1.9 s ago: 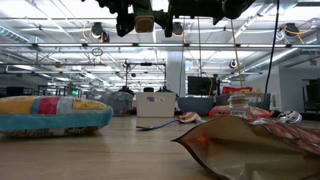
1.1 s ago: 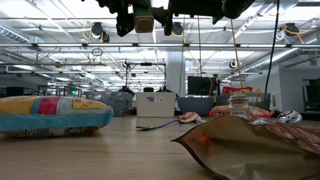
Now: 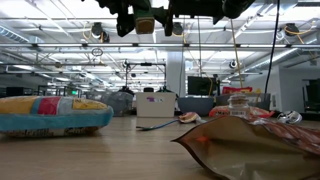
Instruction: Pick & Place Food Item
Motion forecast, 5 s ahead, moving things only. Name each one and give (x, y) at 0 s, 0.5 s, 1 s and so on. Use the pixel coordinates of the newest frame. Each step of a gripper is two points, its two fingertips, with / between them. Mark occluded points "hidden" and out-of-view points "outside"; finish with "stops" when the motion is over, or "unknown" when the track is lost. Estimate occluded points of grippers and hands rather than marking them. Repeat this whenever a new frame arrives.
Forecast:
green-labeled spice jar: (143, 15) (143, 19) (131, 15) (134, 19) (136, 20) (139, 21) (141, 20) (141, 17) (139, 15) (133, 13) (138, 9)
robot's left gripper: (147, 24)/(146, 8) (146, 27)/(145, 2) (132, 17)/outside (132, 20)/(132, 0) (134, 24)/(134, 5) (135, 24)/(136, 6) (155, 26)/(155, 11) (149, 19)/(149, 4) (150, 19)/(149, 4) (142, 17)/(141, 3) (147, 13)/outside
robot's right gripper: outside/(140, 10) outside/(141, 14) (143, 3)/(143, 16) (144, 7)/(145, 20) (144, 5)/(145, 18) (144, 5)/(145, 16) (145, 6)/(145, 17) (145, 3)/(145, 14) (146, 0)/(145, 13) outside/(144, 18) (142, 4)/(143, 24)

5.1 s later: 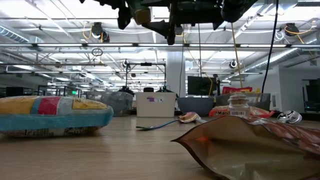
green-labeled spice jar: (139, 8) (143, 6) (145, 5) (147, 4) (150, 2) (151, 0) (151, 0) (149, 0) (143, 1) stops
robot's left gripper: (147, 12)/outside (152, 9)/outside (155, 12)/outside (153, 10)/outside (154, 2)/outside outside outside outside outside (149, 2)/outside (152, 5)/outside
robot's right gripper: (142, 5)/(143, 24) (142, 3)/(143, 20) (142, 4)/(142, 17) outside/(143, 12) outside/(145, 4) outside outside outside outside/(146, 5) outside/(154, 17) outside/(159, 12)

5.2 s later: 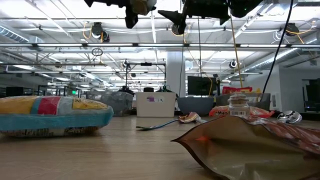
green-labeled spice jar: (143, 4) (147, 6) (151, 7) (151, 6) (151, 8) (150, 8) (150, 8) (151, 8) (153, 9) (156, 12) (161, 28)
robot's left gripper: (154, 6)/outside (156, 9)/outside (161, 8)/outside (161, 8)/outside (161, 9)/outside (161, 9)/outside (161, 9)/outside (161, 9)/outside (161, 14)/outside (158, 17)/outside (141, 22)/(140, 4)
robot's right gripper: outside/(159, 11) outside/(157, 1) outside/(156, 6) outside/(157, 5) outside/(153, 6) outside/(154, 4) outside/(154, 4) outside/(154, 5) outside/(154, 7) outside/(159, 9) (162, 13)/(162, 24)

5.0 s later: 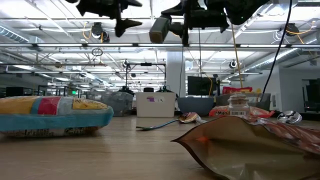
green-labeled spice jar: (161, 28) (160, 45) (159, 63) (156, 78) (152, 85) (149, 91) (149, 93) (150, 97) (150, 99) stops
robot's left gripper: (141, 22)/(140, 4) (117, 21)/(120, 8) (116, 16)/(118, 3) (116, 16)/(119, 4) stops
robot's right gripper: (162, 13)/(162, 24) (162, 32)/(165, 40) (154, 49)/(158, 54) (152, 66)/(157, 68) (145, 72)/(149, 74) (144, 77)/(148, 79) (145, 78)/(150, 80) (145, 81)/(151, 82) (145, 85)/(151, 86) stops

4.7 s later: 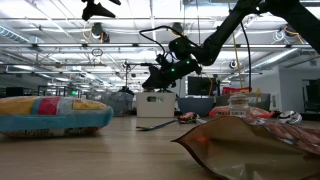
robot's left gripper: (116, 17)/(121, 4) (117, 16)/(121, 3) (117, 16)/(121, 3) (117, 16)/(121, 3) (120, 10)/outside (126, 17)/outside (145, 26)/outside (175, 48)/(180, 23) (178, 94)/(188, 76) (173, 103)/(184, 89) (173, 114)/(184, 99)
robot's right gripper: (144, 84)/(150, 86) (143, 83)/(149, 86) (145, 82)/(151, 84) (150, 63)/(155, 66) (156, 32)/(161, 40) (165, 1)/(169, 12) outside/(178, 5) outside/(224, 14) (244, 15)/(239, 33) (242, 16)/(238, 33) (239, 18)/(235, 34)

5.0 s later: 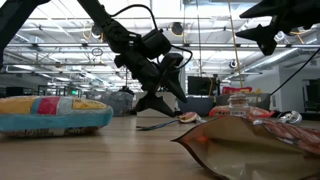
iridescent metal spoon: (174, 120) (174, 120) (180, 118) (182, 108) (176, 72) (158, 8) (117, 17) (115, 30) (98, 39) (89, 52) (86, 62)
robot's left gripper: (173, 114)/(184, 99) (181, 116)/(192, 101) (184, 112)/(188, 107) (187, 107)/(188, 107) (192, 74)/(192, 74) (162, 6)/(162, 6) (121, 7)/(121, 7) (115, 21)/(115, 20) (96, 30)/(96, 30) (87, 41)/(87, 41) (93, 53)/(93, 53)
robot's right gripper: (239, 18)/(235, 34) (239, 16)/(235, 33) (239, 16)/(235, 33) (239, 16)/(235, 33) (239, 17)/(236, 33) (239, 19)/(236, 35) (240, 23)/(237, 39) (235, 32)/(235, 46) (229, 43)/(232, 55) (223, 54)/(229, 64) (218, 62)/(225, 71)

